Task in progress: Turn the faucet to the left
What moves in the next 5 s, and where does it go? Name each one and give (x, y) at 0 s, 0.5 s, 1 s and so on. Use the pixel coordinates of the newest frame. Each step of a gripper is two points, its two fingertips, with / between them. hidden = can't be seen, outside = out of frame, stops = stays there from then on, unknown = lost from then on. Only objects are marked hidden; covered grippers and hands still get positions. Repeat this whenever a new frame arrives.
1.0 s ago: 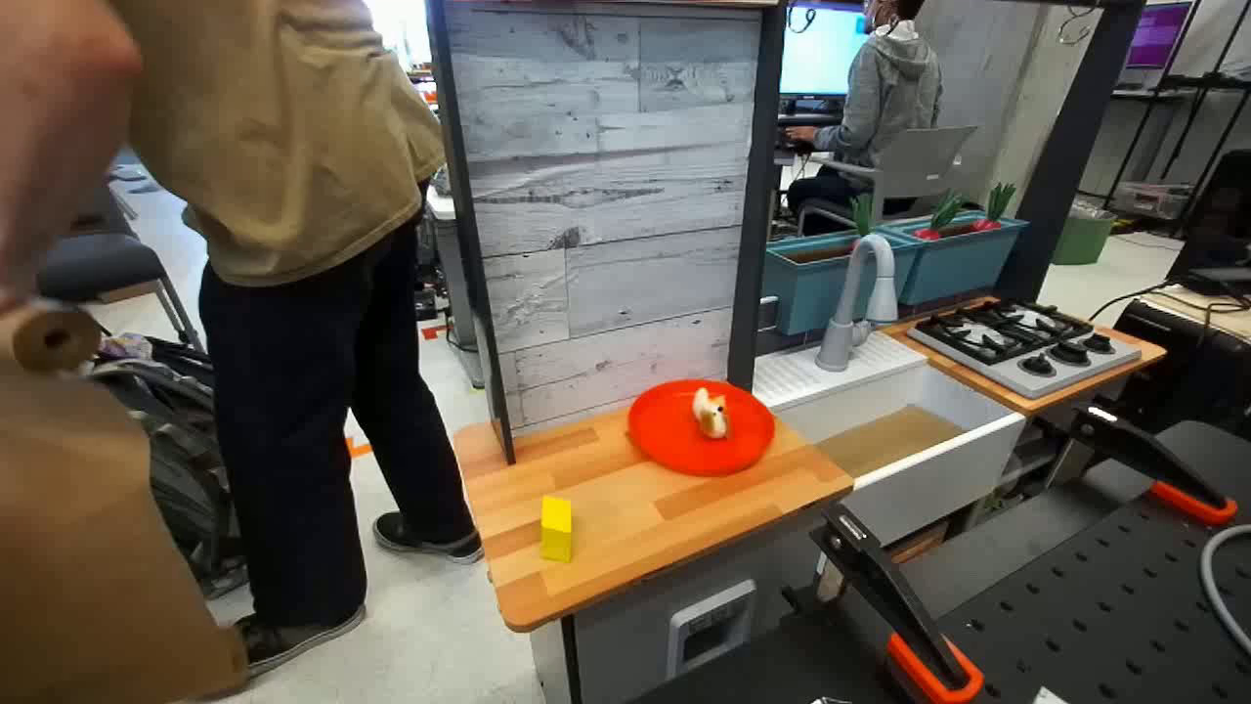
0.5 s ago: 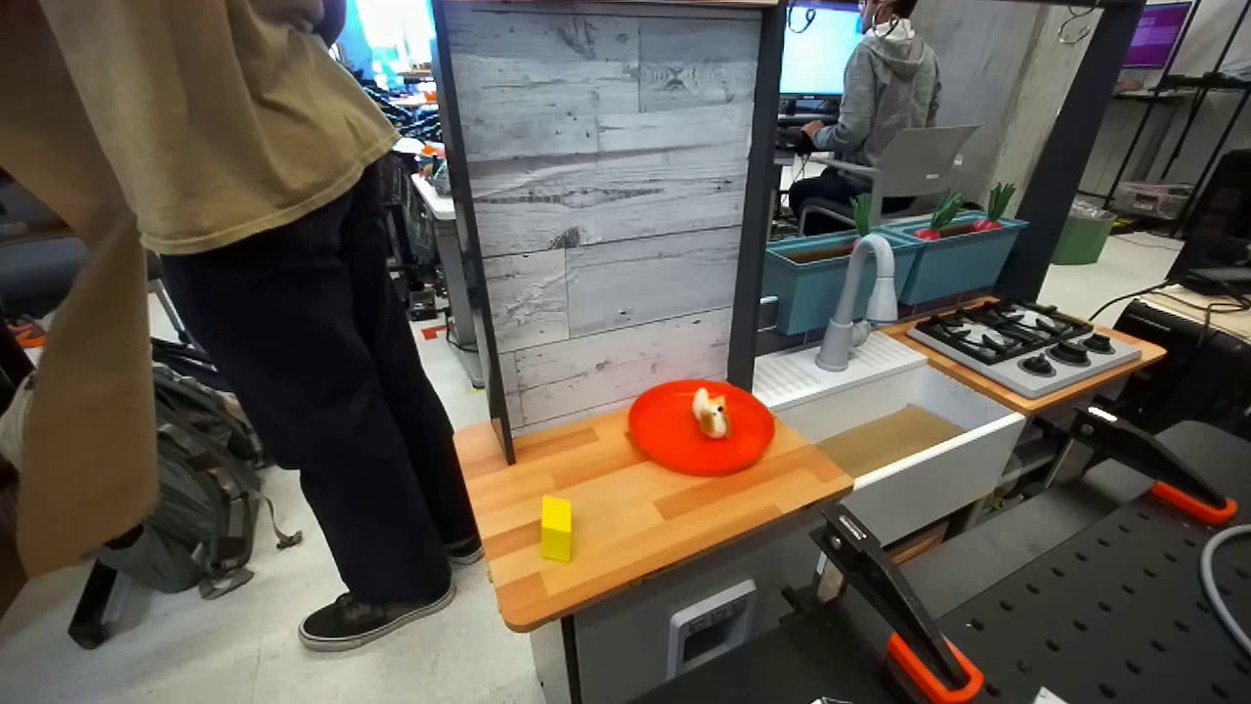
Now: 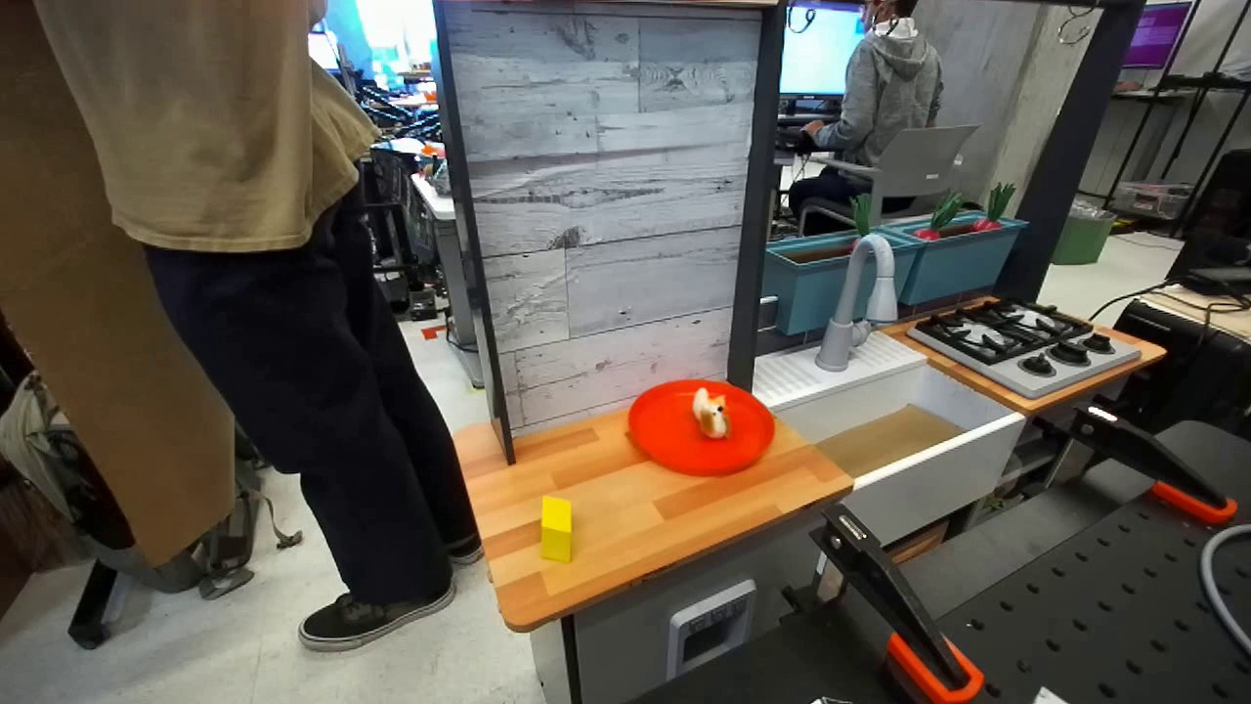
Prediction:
gray toy faucet: (856, 299) (856, 299) (856, 299) (856, 299) (856, 299) (856, 299) (856, 299) (856, 299) (855, 299) (844, 301) (829, 298)
gripper: outside outside (1022, 101)/(928, 74) (971, 179)/(891, 162) (953, 205)/(877, 190) (962, 231)/(885, 222) (954, 270)/(880, 264) (920, 284)/(877, 281) (896, 283)/(876, 281) (869, 285)/(850, 280) (818, 273)/(801, 266)

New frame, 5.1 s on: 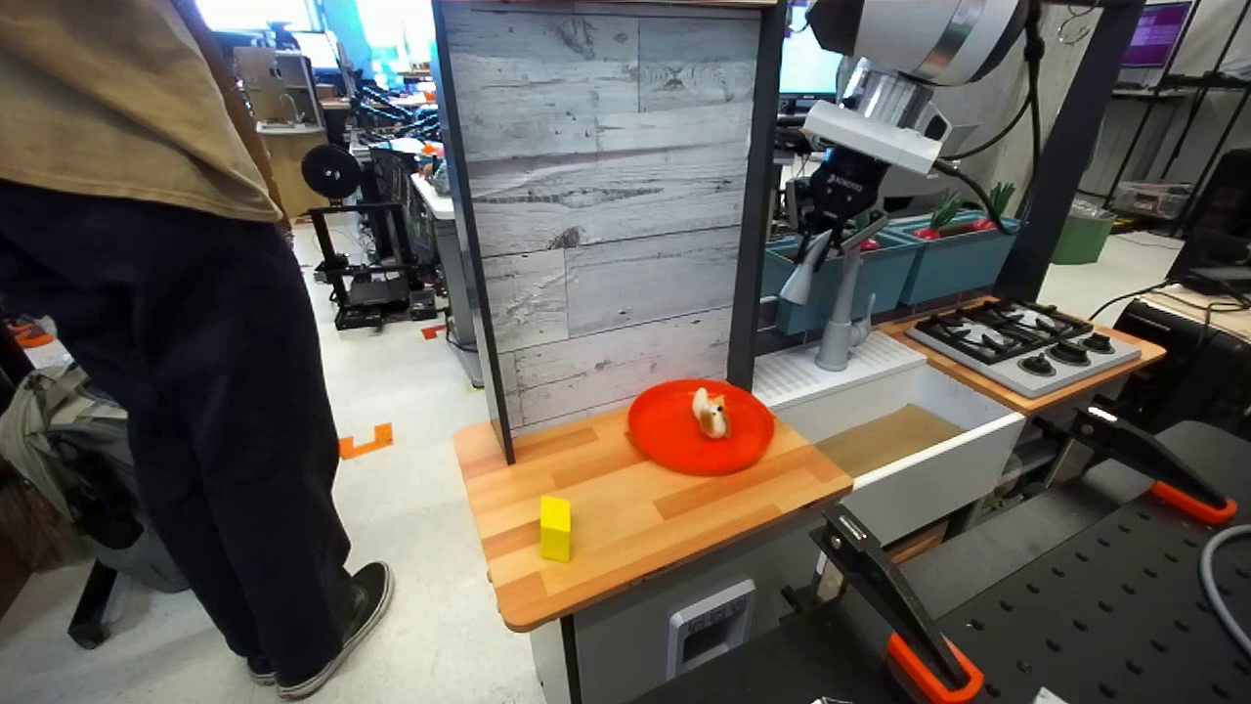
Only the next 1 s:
gripper: (815, 272)/(798, 265) (818, 272)/(780, 256) (846, 279)/(783, 255)

